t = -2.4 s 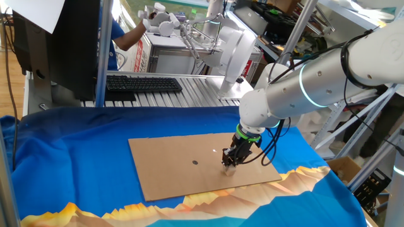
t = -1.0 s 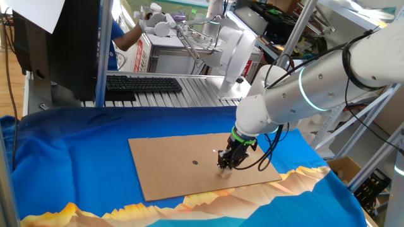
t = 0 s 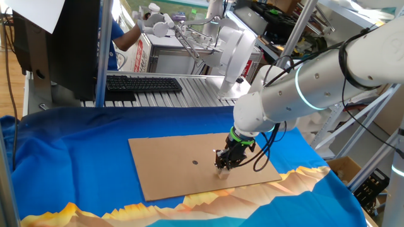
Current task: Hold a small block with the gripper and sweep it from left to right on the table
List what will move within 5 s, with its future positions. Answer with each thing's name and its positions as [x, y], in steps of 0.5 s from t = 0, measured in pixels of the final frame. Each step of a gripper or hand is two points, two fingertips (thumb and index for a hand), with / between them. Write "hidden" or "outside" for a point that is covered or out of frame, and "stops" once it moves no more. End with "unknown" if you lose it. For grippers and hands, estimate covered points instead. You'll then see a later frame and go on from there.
operator's hand: [146, 16]/[150, 13] [146, 16]/[150, 13] [146, 16]/[150, 13] [146, 16]/[150, 13] [146, 16]/[150, 13] [146, 16]/[150, 13] [151, 16]/[155, 13] [159, 17]/[163, 13] [164, 18]/[169, 14] stops

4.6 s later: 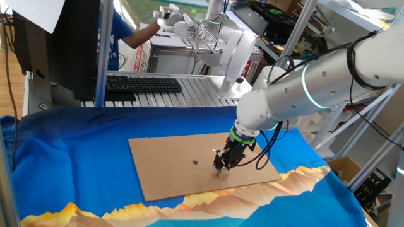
small wooden block: [223, 173] [223, 173] [222, 174] [215, 177] [208, 180] stops
operator's hand: [165, 18]/[170, 14] [165, 18]/[170, 14] [165, 18]/[169, 14] [158, 17]/[162, 13] [153, 16]/[157, 13] [152, 16]/[157, 13] [152, 16]/[157, 13] [152, 18]/[156, 14] [151, 19]/[155, 15] [152, 17]/[156, 14] [155, 14]/[159, 10]
gripper: [214, 170]/[223, 169] [215, 171]/[223, 170] [215, 171]/[221, 170] [209, 173]/[215, 172] [200, 176]/[207, 176] [200, 176]/[206, 177] [200, 176]/[206, 177] [200, 176]/[206, 176] [200, 177]/[206, 177] [199, 178]/[207, 178] [197, 176]/[212, 176]

